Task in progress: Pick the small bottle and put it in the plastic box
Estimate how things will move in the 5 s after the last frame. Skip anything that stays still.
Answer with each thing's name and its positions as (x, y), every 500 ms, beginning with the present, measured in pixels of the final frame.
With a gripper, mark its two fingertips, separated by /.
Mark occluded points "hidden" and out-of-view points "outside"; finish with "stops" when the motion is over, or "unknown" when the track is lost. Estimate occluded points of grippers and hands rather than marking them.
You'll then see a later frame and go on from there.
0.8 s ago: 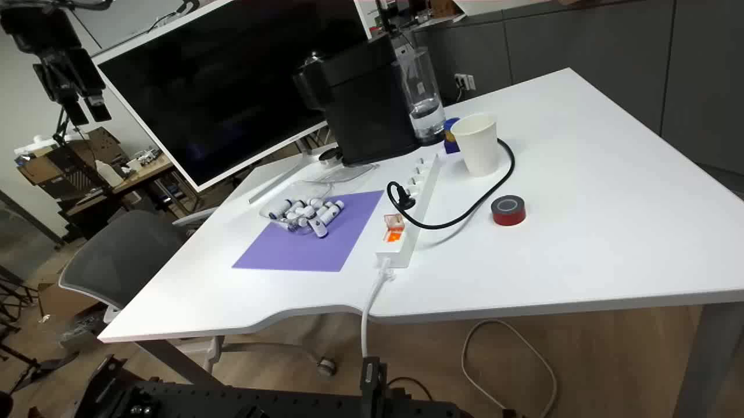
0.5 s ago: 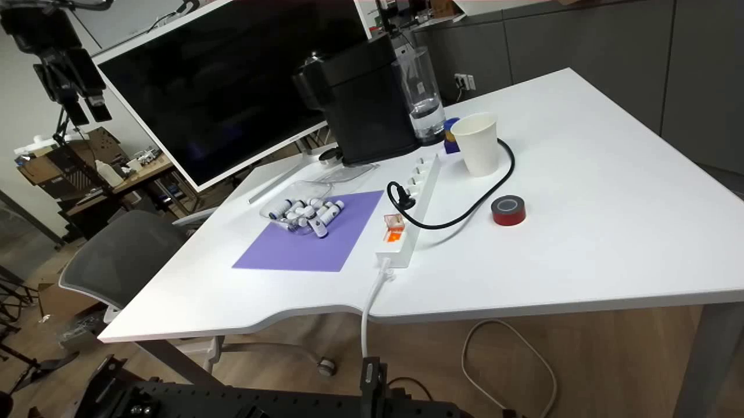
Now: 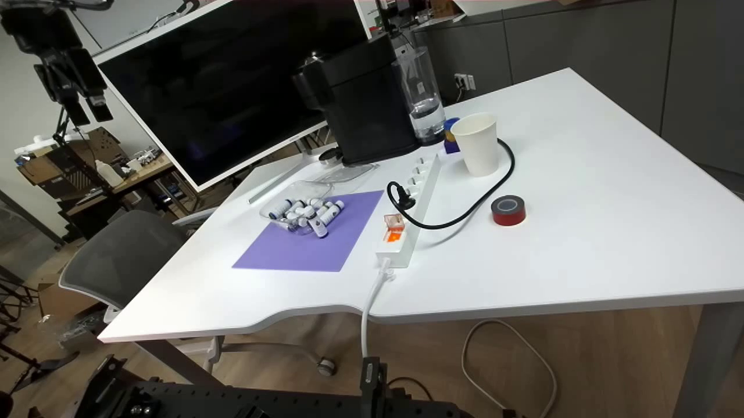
small white bottle: (317, 226) (317, 226) (317, 226) (317, 226) (317, 226) (317, 226) (317, 226) (318, 226) (312, 214) (299, 194) (285, 181)
gripper: (107, 120)/(85, 124) (179, 106)/(157, 121) (238, 126)/(210, 140) (261, 140)/(229, 152) (286, 163)/(255, 172) (311, 193)/(280, 199) (324, 205)/(294, 210) (325, 212)/(307, 215) (319, 209)/(310, 211) (299, 180)/(290, 183) (282, 167)/(274, 169)

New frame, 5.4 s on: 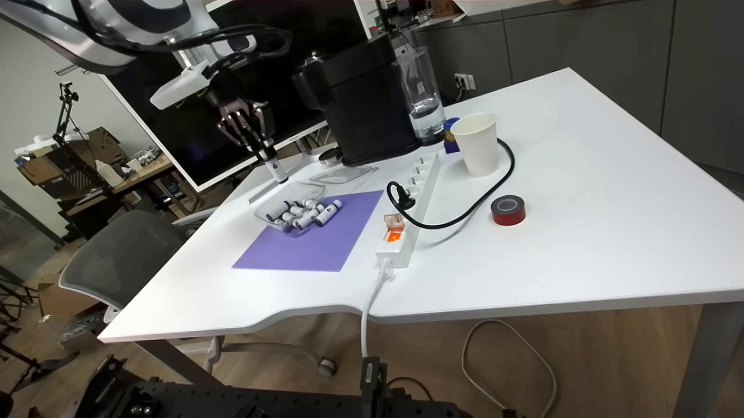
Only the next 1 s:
small white bottle: (277, 171) (286, 179) (290, 192)
gripper: (274, 157)/(266, 159) (284, 166)/(276, 168) (291, 181)/(282, 183)

